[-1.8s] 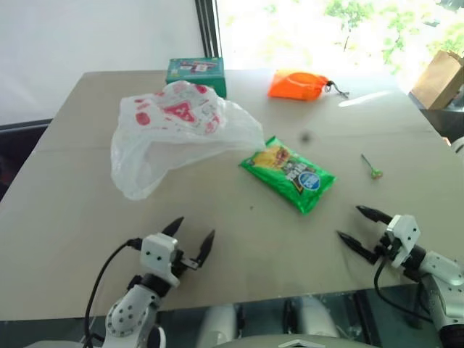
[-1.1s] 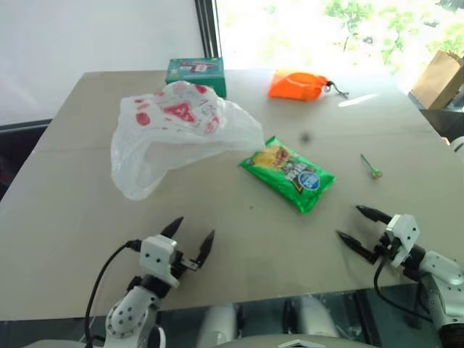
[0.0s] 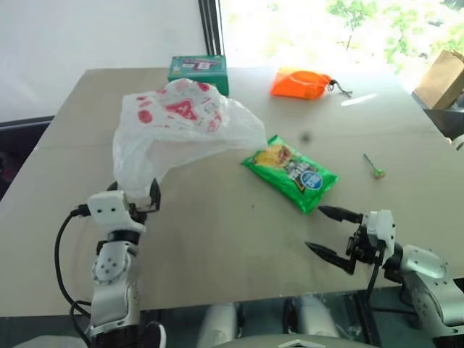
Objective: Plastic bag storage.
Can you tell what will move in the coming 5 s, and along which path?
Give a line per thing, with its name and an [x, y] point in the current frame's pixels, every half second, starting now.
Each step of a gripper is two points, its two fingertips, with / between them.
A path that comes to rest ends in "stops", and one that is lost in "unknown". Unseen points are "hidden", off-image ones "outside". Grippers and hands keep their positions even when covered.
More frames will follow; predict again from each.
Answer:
white plastic bag with red print: [180, 133] [184, 132] [180, 132] [172, 133] [171, 134] [176, 137] [181, 141] [186, 140] [188, 138] stops
green snack packet: [291, 173] [291, 173] [285, 171] [271, 164] [250, 157] [220, 150] [190, 144] [183, 140] [188, 144] stops
small flower with green stem: [376, 169] [376, 169] [368, 166] [358, 162] [356, 160] [357, 159] [359, 158] [365, 159] [366, 159] [367, 159] [330, 156]
left gripper: [117, 181]/[155, 178] [142, 182]/[158, 180] [154, 183]/[157, 182] [155, 183]/[158, 181] [163, 185]/[167, 184] [182, 192]/[185, 191] [200, 199]/[203, 199] [202, 200]/[204, 199] [202, 200]/[205, 199] [202, 201]/[205, 201] [201, 202]/[204, 203]
right gripper: [305, 242]/[318, 207] [318, 221]/[333, 190] [313, 194]/[327, 166] [290, 176]/[296, 158] [264, 163]/[265, 160] [231, 155]/[232, 151] [197, 146]/[199, 142] [241, 144]/[252, 136] [320, 157]/[341, 150] [363, 165]/[385, 160] [326, 162]/[338, 158]

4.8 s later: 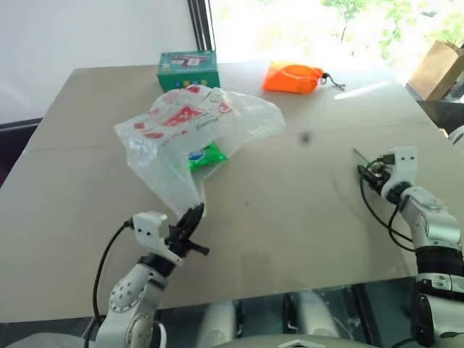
white plastic bag with red print: [190, 138] [187, 138] [186, 136] [185, 136] [184, 140] [193, 140] [205, 138] [221, 133] [238, 128] [251, 127] [254, 127]
green snack packet: [191, 146] [189, 146] [194, 146] [191, 147] [188, 148] [194, 148] [202, 146] [213, 138] [223, 130] [234, 136] [234, 139]
small flower with green stem: [367, 159] [276, 152] hidden hidden [254, 155] [253, 156] [254, 157] [263, 160] [271, 163] [276, 159] [276, 159]
left gripper: [201, 203]/[204, 204] [202, 202]/[204, 202] [204, 201]/[207, 202] [204, 201]/[207, 202] [204, 202]/[207, 203] [208, 203]/[211, 203] [208, 196]/[211, 196] [182, 155]/[185, 155] [157, 113]/[160, 113] [183, 131]/[186, 131] [188, 134]/[191, 134]
right gripper: [358, 165]/[371, 162] [277, 158]/[287, 152] [199, 110]/[209, 106] [234, 129]/[250, 113] [263, 133]/[278, 120] [278, 137]/[285, 134] [295, 141]/[301, 137] [293, 166]/[303, 153] [291, 191]/[304, 169] [313, 144]/[339, 131] [305, 138]/[329, 121]

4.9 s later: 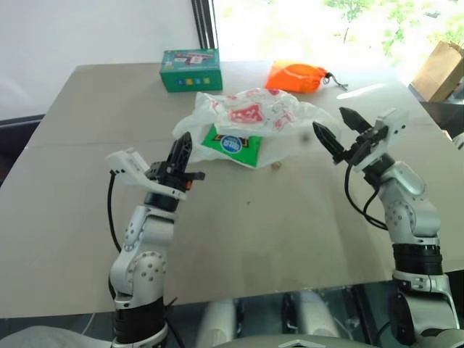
white plastic bag with red print: [254, 126] [257, 131] [255, 132] [259, 133] [259, 133] [258, 129] [257, 130] [261, 133] [262, 133] [264, 76] [267, 67]
green snack packet: [234, 138] [232, 143] [231, 143] [233, 144] [233, 144] [235, 141] [235, 141] [237, 141] [239, 142] [250, 99] [255, 91]
small flower with green stem: [276, 159] [276, 159] [273, 162] [284, 173] [244, 170] hidden hidden hidden hidden hidden hidden
left gripper: [187, 132]/[190, 132] [194, 143]/[197, 143] [192, 149]/[195, 149] [192, 149]/[195, 149] [195, 149]/[198, 149] [197, 149]/[200, 149] [199, 150]/[202, 150] [204, 154]/[207, 154] [202, 154]/[205, 154] [170, 26]/[174, 26] [149, 0]/[154, 0]
right gripper: [313, 122]/[340, 107] [270, 204]/[283, 177] [257, 171]/[274, 161] [279, 181]/[287, 171] [239, 181]/[246, 170] [246, 158]/[262, 143] [274, 190]/[288, 164] [318, 191]/[342, 174] [322, 173]/[330, 169] [358, 55]/[362, 53] [370, 24]/[374, 22]

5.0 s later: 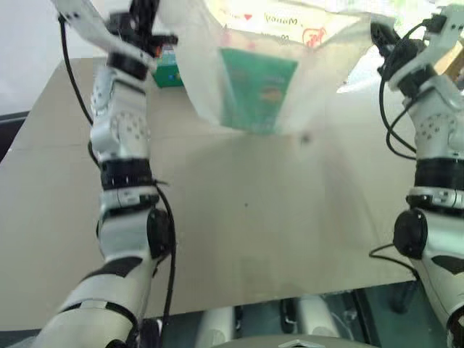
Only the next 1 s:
white plastic bag with red print: [267, 67] [265, 158] [261, 176]
green snack packet: [255, 91] [257, 159] [257, 168]
left gripper: [149, 0]/[154, 0] [173, 194]/[203, 198] [164, 235]/[189, 252]
right gripper: [370, 24]/[374, 22] [342, 201]/[355, 184] [352, 217]/[369, 196]

